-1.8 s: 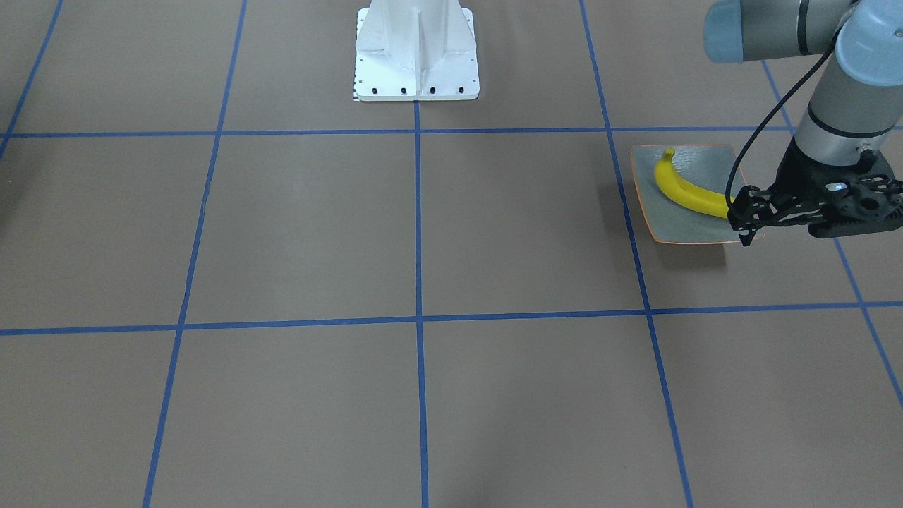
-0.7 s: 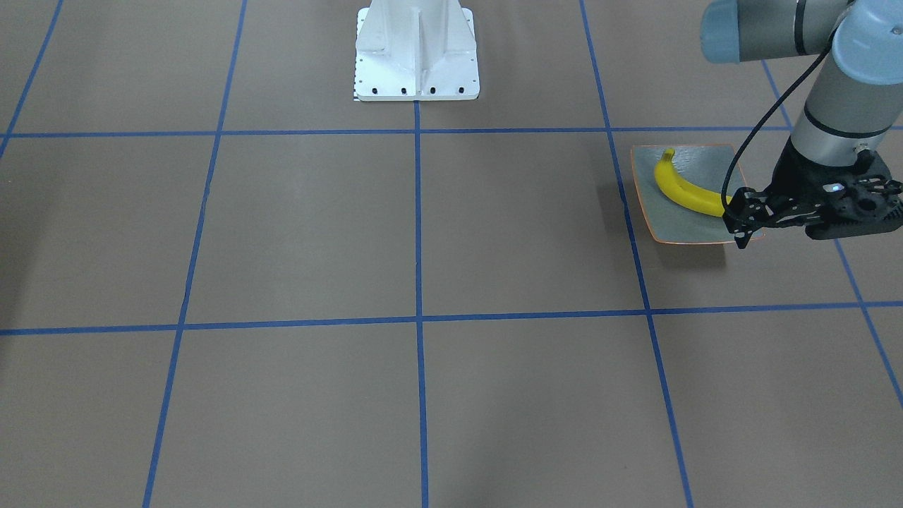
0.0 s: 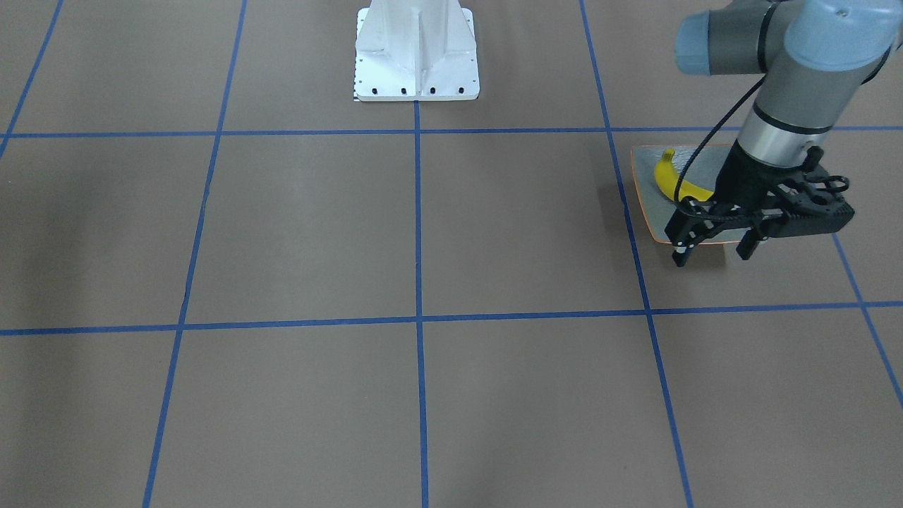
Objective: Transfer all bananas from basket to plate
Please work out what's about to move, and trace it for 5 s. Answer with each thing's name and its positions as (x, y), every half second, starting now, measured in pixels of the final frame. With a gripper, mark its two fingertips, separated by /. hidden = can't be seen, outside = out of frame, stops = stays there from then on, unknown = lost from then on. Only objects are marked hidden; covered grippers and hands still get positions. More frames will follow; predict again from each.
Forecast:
curved bright yellow banana: hidden (82, 212) (113, 194) (154, 171) (187, 152) (220, 134) (229, 127) (231, 124) (234, 121) (239, 115) (245, 108)
robot's left gripper: (739, 256)/(680, 261) (627, 244)/(581, 244) (528, 197)/(491, 194) (455, 151)/(417, 141) (408, 113)/(369, 92) (377, 89)/(337, 62) (344, 76)/(303, 46) (340, 102)/(302, 68) (312, 114)/(275, 72) (295, 108)/(257, 63) (283, 108)/(244, 62)
robot's right gripper: outside (33, 260)/(13, 272) (108, 226)/(91, 237) (166, 207)/(149, 220) (206, 185)/(190, 204) (237, 151)/(223, 173) (250, 137)/(237, 160) (251, 134)/(238, 157) (250, 134)/(236, 157) (252, 128)/(240, 152) (258, 118)/(245, 143)

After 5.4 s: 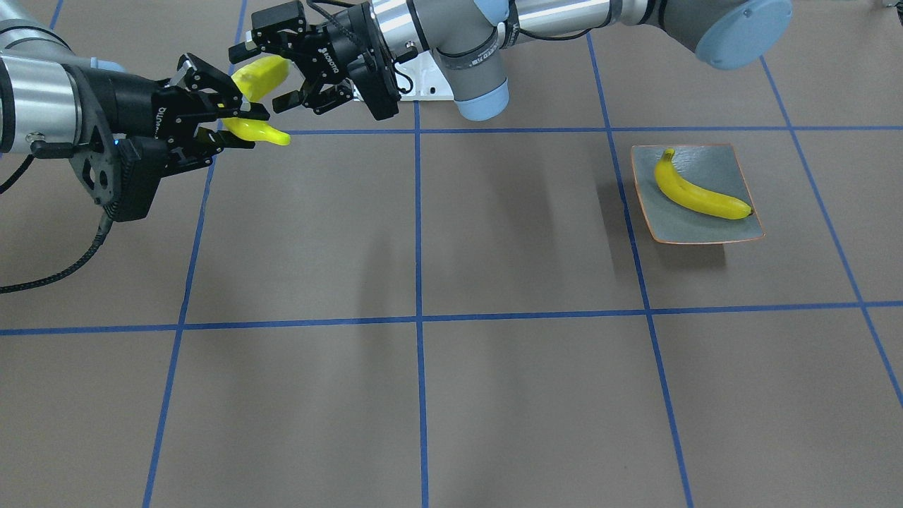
curved bright yellow banana: (250, 103) (253, 102) (255, 102) (254, 106) (258, 115) (289, 144) (372, 206) (454, 268) (578, 275) (680, 270) (678, 253)
robot's left gripper: (274, 106)/(234, 59) (270, 103)/(230, 57) (265, 96)/(229, 54) (250, 85)/(230, 60) (247, 81)/(231, 62) (255, 89)/(238, 71) (320, 162)/(305, 149) (420, 241)/(401, 234) (571, 271)/(551, 270) (656, 241)/(638, 244) (664, 218)/(646, 222)
robot's right gripper: (268, 115)/(255, 140) (275, 114)/(262, 139) (274, 117)/(261, 142) (273, 120)/(260, 145) (272, 109)/(246, 159) (250, 122)/(217, 174) (175, 215)/(122, 248) (62, 316)/outside (5, 315)/outside (16, 299)/outside (18, 295)/outside

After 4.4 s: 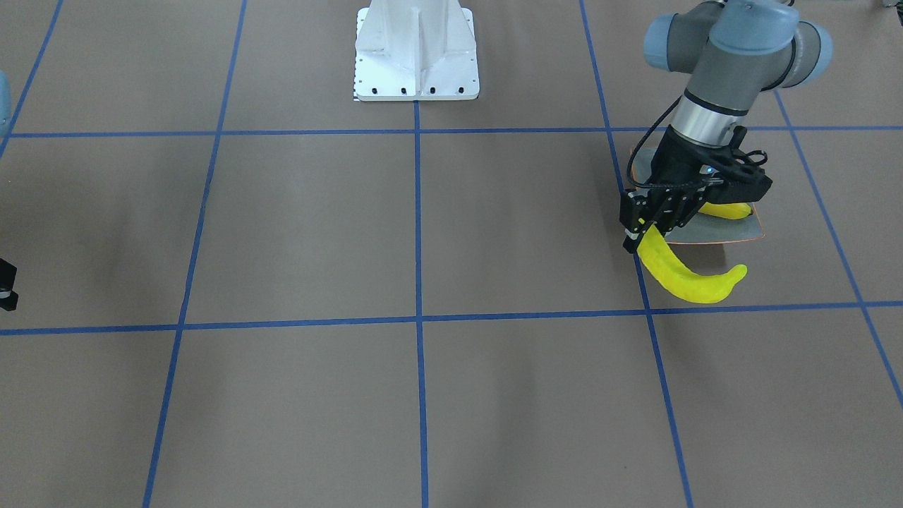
curved bright yellow banana: (680, 274) (678, 257) (677, 239) (672, 223) (674, 207) (675, 199) stops
robot's left gripper: (646, 249)/(627, 251) (665, 222)/(648, 226) (658, 204)/(641, 210) (647, 189)/(630, 194) (653, 171)/(637, 176) (657, 164)/(641, 169) (668, 161)/(650, 165) (673, 157)/(645, 164) (702, 161)/(657, 168) (719, 182)/(664, 191) (714, 191)/(658, 199)
robot's right gripper: (13, 301)/outside (17, 295)/outside (18, 294)/outside (19, 294)/outside (19, 293)/outside (19, 293)/outside (20, 294)/outside (20, 294)/outside (1, 284)/outside outside outside

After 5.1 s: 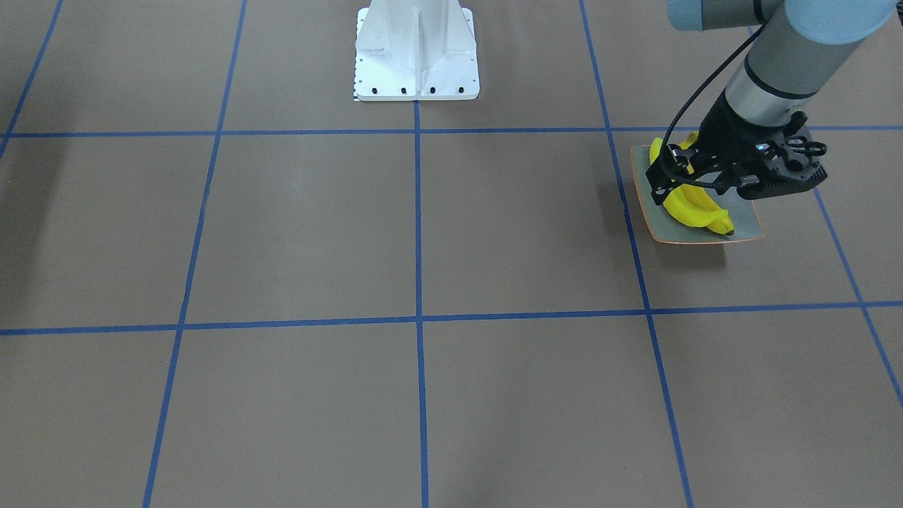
robot's left gripper: (714, 191)/(657, 200) (711, 199)/(655, 206) (709, 208)/(653, 215) (706, 208)/(650, 215) (703, 208)/(647, 214) (703, 208)/(647, 215) (703, 209)/(647, 216) (702, 209)/(646, 216) (701, 209)/(645, 216) (700, 210)/(644, 218) (694, 222)/(638, 227)

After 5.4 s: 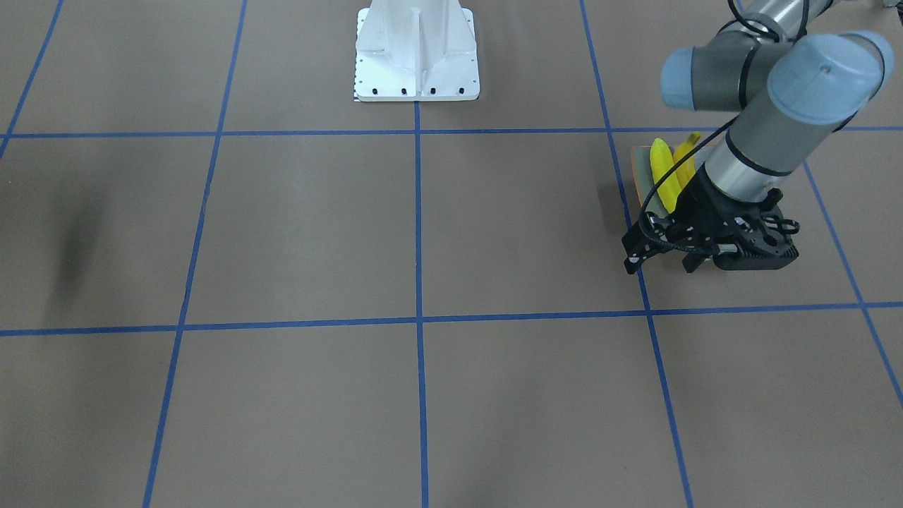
thick yellow banana: hidden hidden (285, 255) (312, 238) (362, 206) (409, 175) (410, 173) (411, 171) (412, 168) stops
robot's left gripper: (683, 267)/(629, 267) (703, 331)/(650, 332) (672, 336)/(629, 341) (567, 297)/(531, 302) (518, 263)/(481, 264) (478, 233)/(438, 231) (452, 208)/(410, 202) (435, 194)/(393, 185) (427, 192)/(389, 183) stops
robot's right gripper: outside (126, 285)/(88, 296) (268, 249)/(236, 260) (359, 189)/(329, 202) (414, 156)/(386, 169) (426, 147)/(399, 159) (428, 146)/(400, 158) (428, 144)/(401, 156) (428, 139)/(401, 152) stops

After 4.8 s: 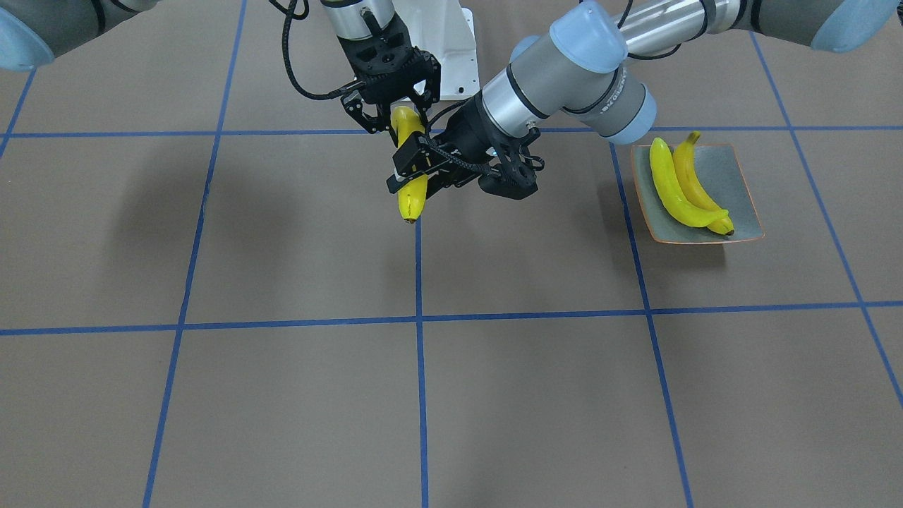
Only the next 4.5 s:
thick yellow banana: (411, 162) (411, 161) (412, 160) (428, 162) (486, 177) (549, 182) (619, 169) (673, 176) (720, 191) (768, 207)
robot's left gripper: (421, 194)/(391, 188) (416, 191)/(391, 186) (414, 190)/(394, 186) (418, 189)/(398, 185) (470, 218)/(452, 217) (560, 216)/(545, 218) (627, 201)/(616, 204) (697, 195)/(689, 200) (737, 222)/(730, 229) (789, 241)/(771, 248)
robot's right gripper: (428, 134)/(401, 147) (428, 134)/(402, 147) (431, 129)/(398, 146) (421, 115)/(369, 140) (360, 120)/(300, 140) (309, 141)/(245, 157) (297, 147)/(232, 162) (295, 148)/(230, 162) stops

